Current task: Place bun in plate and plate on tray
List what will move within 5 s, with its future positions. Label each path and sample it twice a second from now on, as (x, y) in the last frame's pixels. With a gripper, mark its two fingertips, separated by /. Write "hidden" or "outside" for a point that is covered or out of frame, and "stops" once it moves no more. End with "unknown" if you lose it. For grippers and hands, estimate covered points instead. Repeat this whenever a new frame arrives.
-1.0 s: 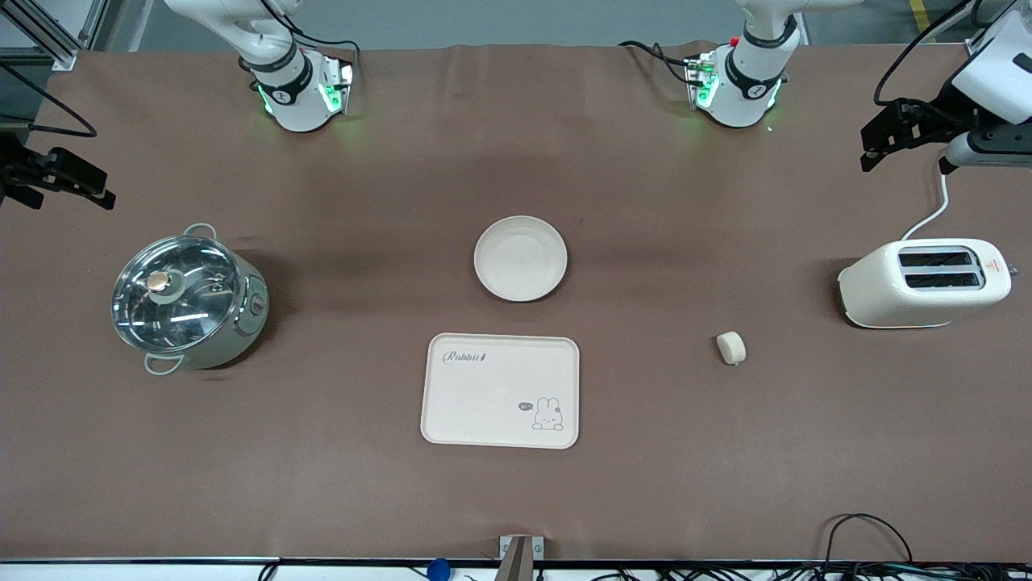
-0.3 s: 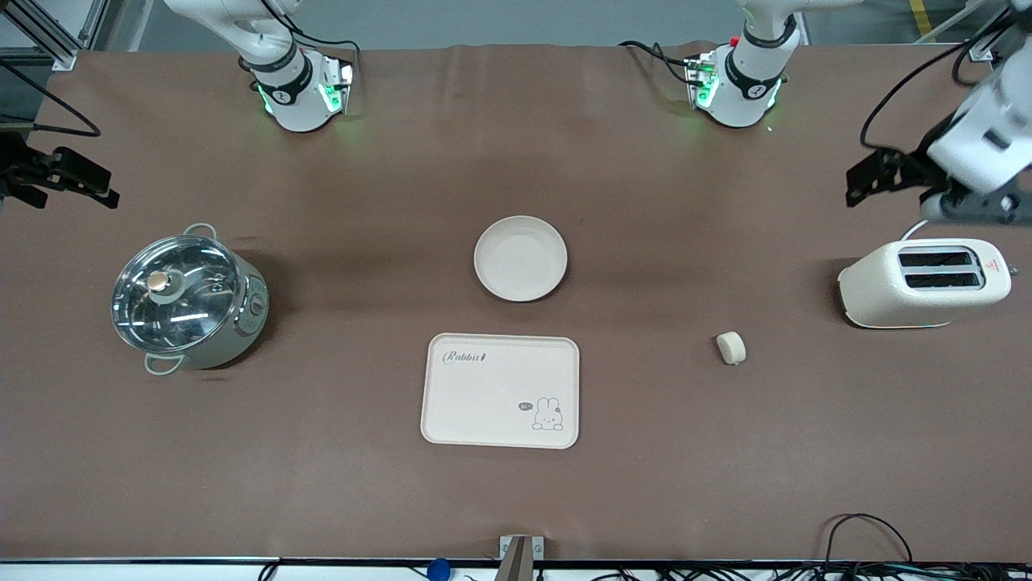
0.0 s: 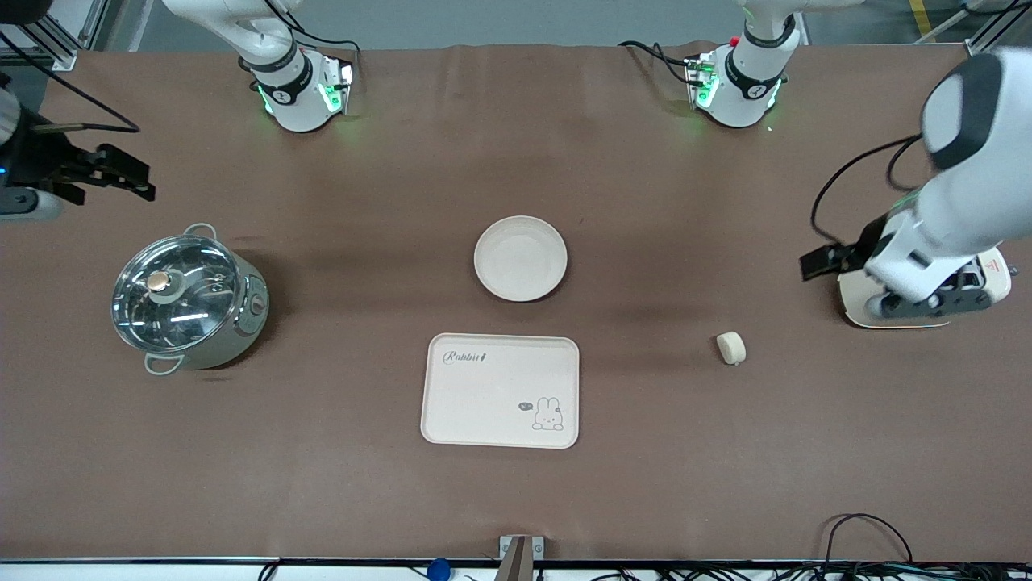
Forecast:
small pale bun: (730, 347) (730, 347) (730, 347) (730, 347) (687, 326) (613, 291) (539, 257) (539, 256) (539, 255) (537, 292) (534, 360)
round cream plate: (521, 258) (521, 258) (521, 258) (521, 258) (521, 258) (521, 258) (521, 258) (521, 259) (522, 260) (515, 295) (503, 359)
robot's left gripper: (805, 276)/(862, 271) (743, 322)/(788, 310) (717, 346)/(754, 333) (717, 350)/(737, 343) (687, 344)/(699, 338) (592, 300)/(605, 293) (536, 259)/(549, 250) (523, 261)/(547, 243) (560, 295)/(595, 266) (692, 321)/(739, 299) (803, 299)/(861, 285)
robot's right gripper: (89, 199)/(154, 195) (224, 226)/(280, 220) (386, 262)/(432, 261) (448, 271)/(489, 270) (466, 259)/(505, 257) (464, 257)/(499, 255) (472, 259)/(486, 258) (478, 260)/(482, 260) (478, 259)/(482, 259) (471, 272)/(473, 272) (451, 347)/(453, 348)

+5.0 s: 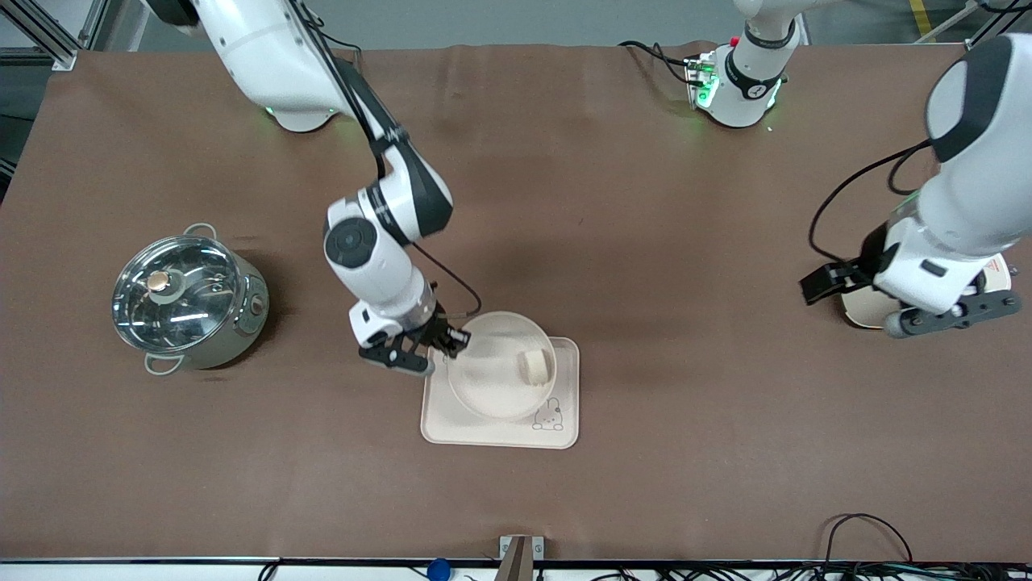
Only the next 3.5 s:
round cream plate: (501, 365) (501, 373) (501, 381) stops
robot's left gripper: (811, 297)/(870, 283) (866, 228)/(941, 225) (875, 186)/(949, 189) (863, 194)/(934, 197) stops
robot's right gripper: (452, 355)/(455, 356) (468, 391)/(470, 391) (456, 385)/(458, 386) (455, 380)/(458, 380) (439, 377)/(459, 379) (409, 362)/(436, 364) (283, 305)/(328, 310) (85, 240)/(141, 244)

